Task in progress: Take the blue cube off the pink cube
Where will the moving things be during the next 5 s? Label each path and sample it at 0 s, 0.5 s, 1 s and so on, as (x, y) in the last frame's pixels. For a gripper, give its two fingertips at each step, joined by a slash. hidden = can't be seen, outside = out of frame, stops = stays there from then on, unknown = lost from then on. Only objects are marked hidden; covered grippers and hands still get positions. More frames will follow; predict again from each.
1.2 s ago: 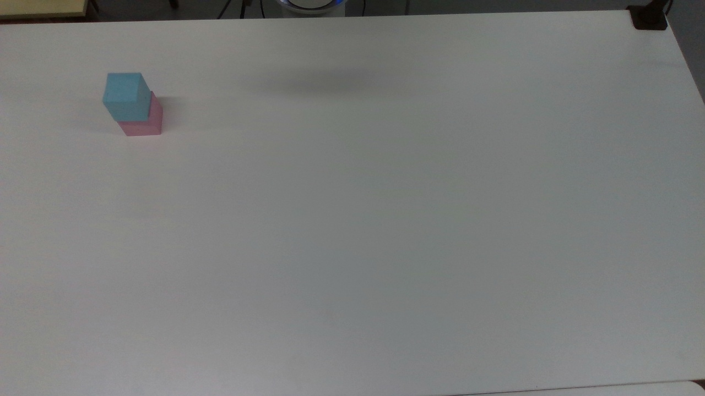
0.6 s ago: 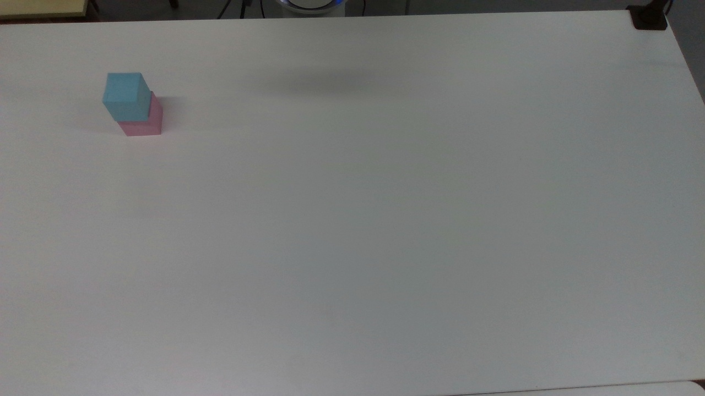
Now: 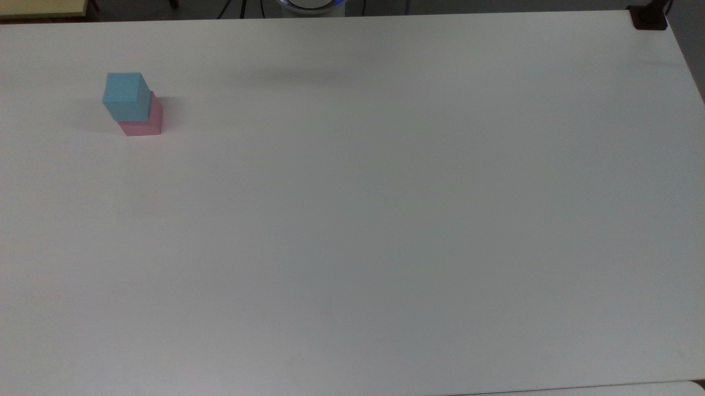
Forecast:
blue cube: (127, 97) (127, 97) (127, 97) (128, 95) (148, 96) (215, 120) (241, 159) (187, 184) (182, 200) stops
black robot gripper: outside outside (93, 60)/(151, 65) (101, 85)/(151, 91) (127, 88)/(165, 97) (196, 111)/(233, 121) (223, 151)/(258, 160) (166, 174)/(203, 186) (157, 195)/(200, 201) (146, 173)/(204, 179) (145, 90)/(210, 101)

